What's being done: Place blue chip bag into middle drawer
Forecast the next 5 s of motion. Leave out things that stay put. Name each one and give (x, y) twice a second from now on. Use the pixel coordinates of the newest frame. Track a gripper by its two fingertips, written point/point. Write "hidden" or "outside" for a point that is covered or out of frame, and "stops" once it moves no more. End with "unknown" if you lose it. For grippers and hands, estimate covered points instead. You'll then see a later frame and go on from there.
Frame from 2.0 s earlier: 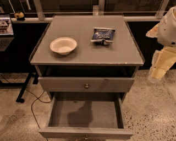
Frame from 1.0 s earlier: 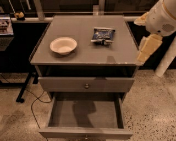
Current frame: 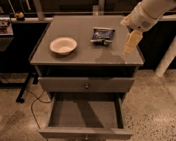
robot gripper: (125, 55)/(121, 23) (125, 55)/(123, 24) (123, 56)/(126, 26) (119, 52)/(123, 25) (115, 48)/(119, 23) (114, 47)/(118, 23) (111, 46)/(116, 22) (108, 47)/(112, 23) (105, 47)/(109, 25) (105, 49)/(109, 30) (104, 46)/(107, 34)

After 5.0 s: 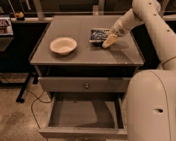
blue chip bag: (100, 37) (100, 36) (101, 35) (102, 34) (105, 32) (108, 34) (114, 37) (115, 46) (117, 54) (119, 59) (127, 72)
robot gripper: (104, 46)/(107, 34) (104, 44)/(107, 34) (104, 42)/(106, 34) (105, 41)/(108, 33) (109, 37)/(111, 30) (113, 39)/(116, 31) (120, 44)/(123, 35) (121, 54)/(124, 45) (122, 63)/(126, 54) (122, 71)/(127, 62) (127, 85)/(133, 77)

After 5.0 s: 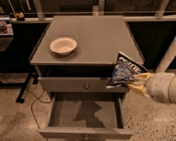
blue chip bag: (127, 72) (128, 81) (128, 85) (123, 92) (121, 99) (119, 102) (118, 106) (111, 108) (101, 110) (96, 110) (95, 112)
robot gripper: (127, 85)/(133, 77) (128, 93)/(135, 86) (127, 97)/(134, 90) (123, 103)/(129, 97) (120, 108)/(126, 104) (119, 111)/(124, 107) (118, 114)/(123, 110) (111, 115)/(116, 111) (102, 116)/(106, 111) (97, 116)/(102, 111) (96, 116)/(100, 112)

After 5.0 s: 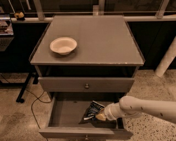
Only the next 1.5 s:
robot gripper: (96, 116)/(100, 112) (97, 118)/(102, 113) (97, 118)/(102, 113) (95, 121)/(102, 111)

